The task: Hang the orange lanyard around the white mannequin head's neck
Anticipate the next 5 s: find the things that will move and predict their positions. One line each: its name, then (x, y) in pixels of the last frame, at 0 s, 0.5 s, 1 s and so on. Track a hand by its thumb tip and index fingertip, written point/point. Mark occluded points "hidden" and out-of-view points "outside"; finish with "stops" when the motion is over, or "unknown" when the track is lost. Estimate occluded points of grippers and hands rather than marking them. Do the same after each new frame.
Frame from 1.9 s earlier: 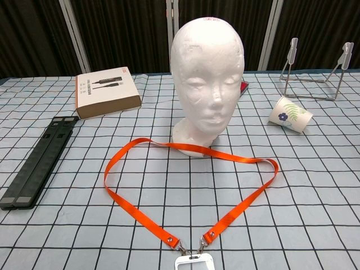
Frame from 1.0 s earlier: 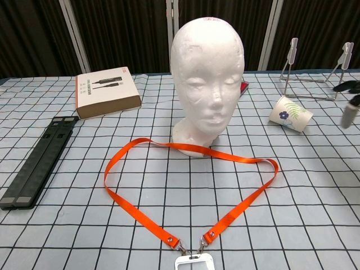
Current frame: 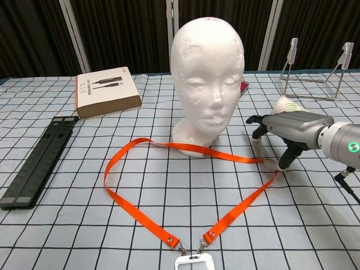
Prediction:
orange lanyard with badge holder: (190, 198) (191, 199) (193, 200) (196, 200) (197, 199) (198, 199) (199, 198) (200, 197) (200, 196) stops
left robot hand: outside outside outside (3, 125)/(31, 75) (75, 134)/(89, 111) (118, 152)/(126, 137) (132, 155)/(139, 143) (137, 154)/(144, 143) (140, 154)/(146, 144) (137, 150)/(142, 144) (136, 148)/(139, 146)
right robot hand: (264, 161)/(258, 156) (269, 165)/(263, 160) (271, 162)/(266, 159) (277, 159)/(274, 156) (279, 154)/(277, 152) (284, 151)/(281, 149) (281, 152)/(279, 150) (280, 151)/(277, 148) (281, 148)/(278, 146) (282, 147)/(280, 145) (284, 147)/(282, 145)

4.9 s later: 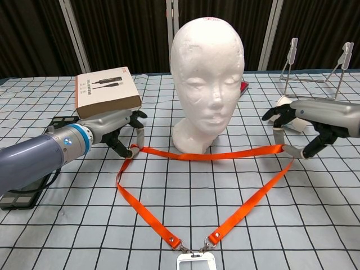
orange lanyard with badge holder: (202, 196) (202, 194) (202, 190) (201, 168) (197, 113) (200, 79) (204, 70) (217, 113) (215, 134) stops
left robot hand: (138, 149)/(141, 147) (128, 145)/(130, 143) (116, 136)/(119, 133) (103, 104)/(106, 100) (103, 52)/(106, 49) (98, 24)/(101, 21) (110, 21)/(112, 19) (119, 51)/(116, 1) (98, 46)/(84, 0) outside outside
right robot hand: (283, 147)/(280, 145) (291, 146)/(288, 144) (298, 140)/(294, 138) (297, 101)/(291, 99) (283, 31)/(278, 28) (304, 0)/(299, 0) (299, 0)/(294, 0) (282, 14)/(277, 0) (303, 20)/(301, 0) (339, 59)/(333, 49) (344, 99)/(324, 102)

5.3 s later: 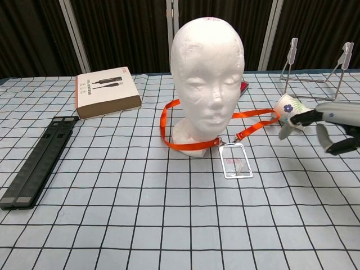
orange lanyard with badge holder: (215, 134) (215, 134) (215, 134) (215, 138) (215, 143) (215, 145) (215, 145) (216, 146) (217, 150) (218, 164) (220, 175)
right robot hand: (319, 126)/(281, 138) (282, 146)/(248, 155) (276, 156)/(242, 166) (272, 169)/(237, 182) (269, 187)/(233, 201) (269, 185)/(229, 199) (261, 172)/(224, 185) (258, 177)/(224, 191) (263, 194)/(227, 209) (276, 221)/(235, 238) (296, 245)/(250, 265)

